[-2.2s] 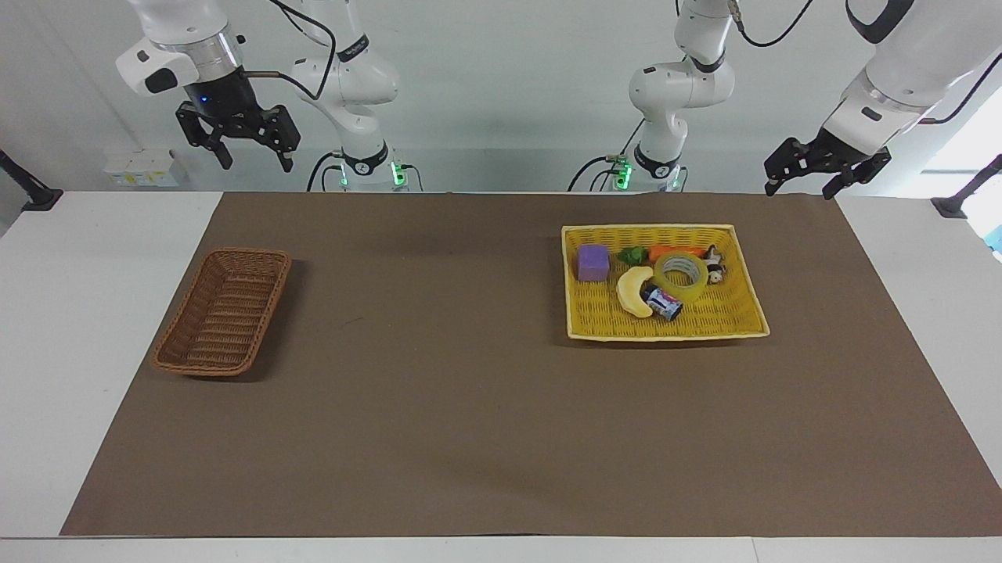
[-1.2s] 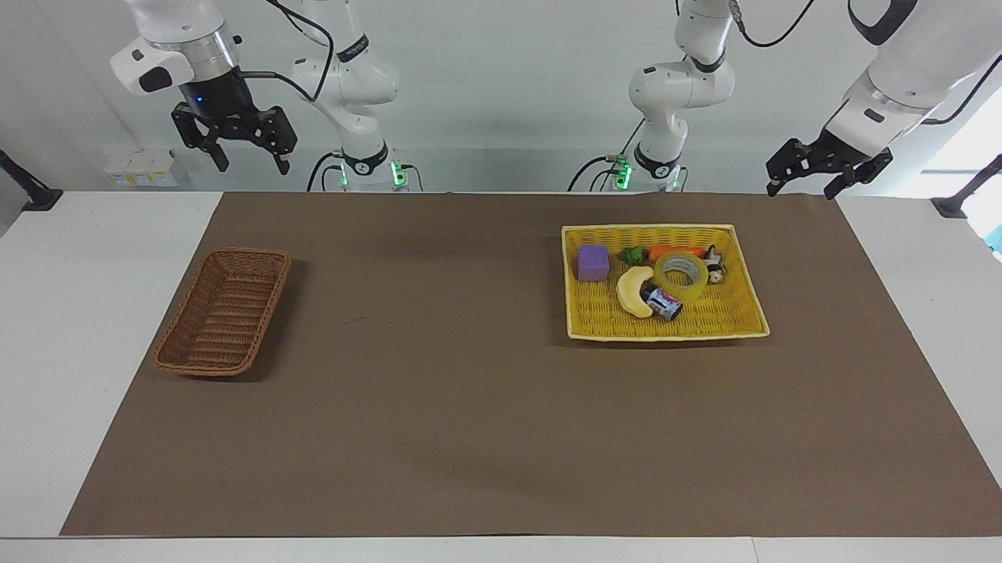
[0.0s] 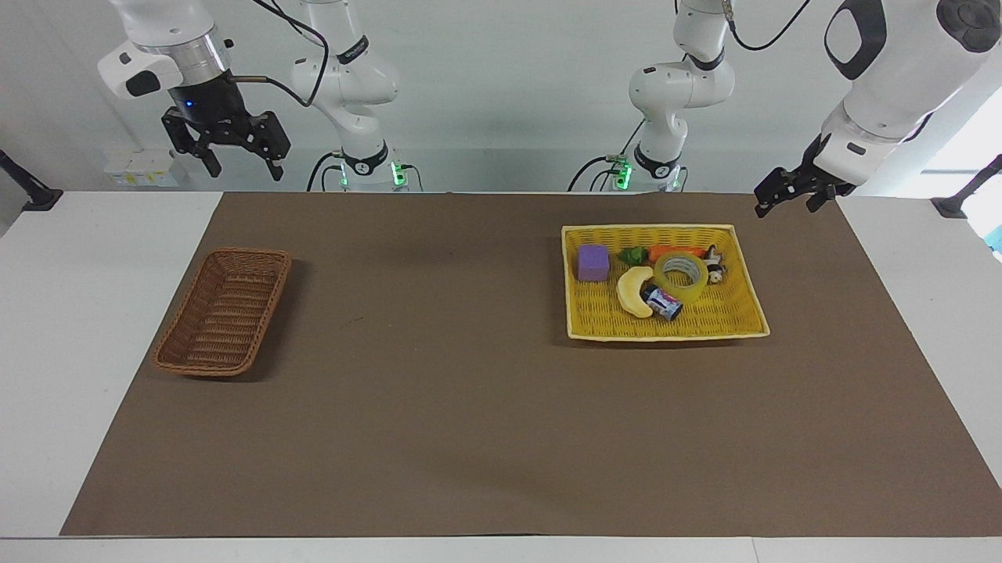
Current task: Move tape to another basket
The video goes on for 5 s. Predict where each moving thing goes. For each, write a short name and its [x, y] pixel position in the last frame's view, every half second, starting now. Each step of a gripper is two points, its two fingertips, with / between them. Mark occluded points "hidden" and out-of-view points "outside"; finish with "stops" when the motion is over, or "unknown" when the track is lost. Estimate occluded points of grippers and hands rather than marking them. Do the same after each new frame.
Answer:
yellow tape roll: [679, 277] [679, 277] [679, 277] [679, 277] [676, 276] [683, 271] [702, 259] [692, 247] [638, 235] [565, 223] [517, 217]
robot's left gripper: [762, 213]/[810, 208] [749, 234]/[791, 222] [729, 257]/[762, 237] [695, 272]/[727, 254] [676, 275]/[692, 267] [688, 268]/[697, 265] [718, 259]/[727, 255] [711, 248]/[720, 247] [654, 241]/[663, 241] [574, 230]/[584, 229] [525, 219]/[535, 219]
robot's right gripper: [219, 173]/[277, 176] [218, 173]/[275, 176] [218, 173]/[275, 176] [218, 173]/[275, 176] [218, 173]/[275, 176] [218, 173]/[275, 176] [228, 174]/[284, 175] [270, 195]/[318, 187] [359, 219]/[402, 202] [429, 228]/[467, 209] [464, 227]/[503, 208]

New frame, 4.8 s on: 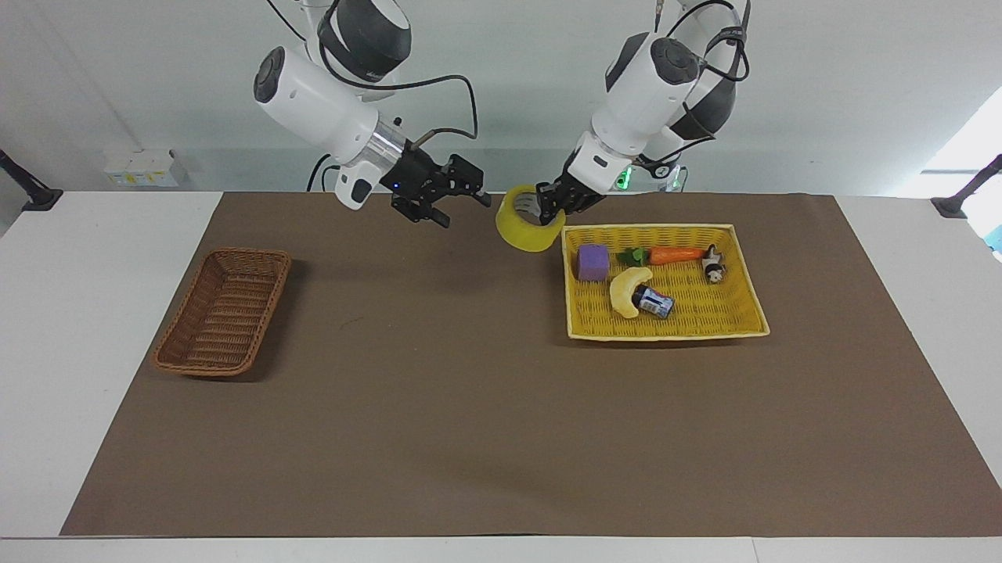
yellow tape roll: [531, 217] [504, 216] [490, 217] [465, 226] [382, 238] [287, 252] [246, 274] [225, 285] [223, 295] [227, 300] [224, 308]
robot's left gripper: [541, 223]/[551, 223] [515, 217]/[525, 217] [503, 218]/[513, 218] [495, 203]/[532, 206] [563, 211]/[599, 209] [672, 233]/[709, 234] [729, 227]/[780, 225] [751, 226]/[805, 226] stops
robot's right gripper: [451, 223]/[489, 203] [463, 230]/[501, 210] [477, 226]/[492, 218] [458, 234]/[459, 234] [384, 245]/[385, 245] [283, 256]/[283, 256] [238, 285]/[238, 285] [219, 293]/[220, 293] [219, 301]/[219, 301] [222, 305]/[227, 303] [199, 309]/[226, 300]

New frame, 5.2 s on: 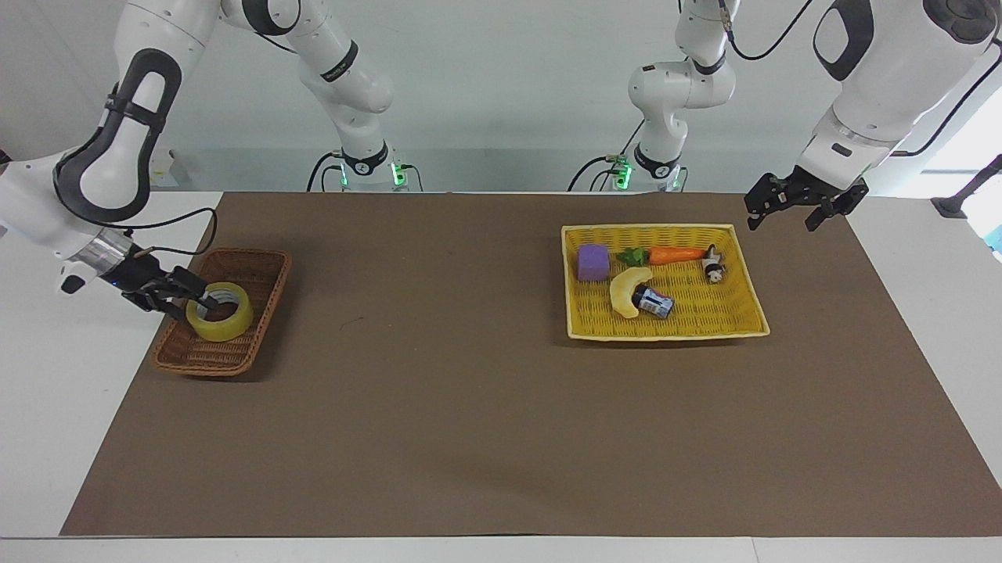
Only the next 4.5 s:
robot's right gripper: [185, 316]/[216, 307] [176, 325]/[224, 319] [223, 297]/[275, 299] [247, 236]/[299, 245] [216, 164]/[268, 175] [226, 160]/[279, 169] [219, 160]/[274, 167] [222, 156]/[278, 161] stops

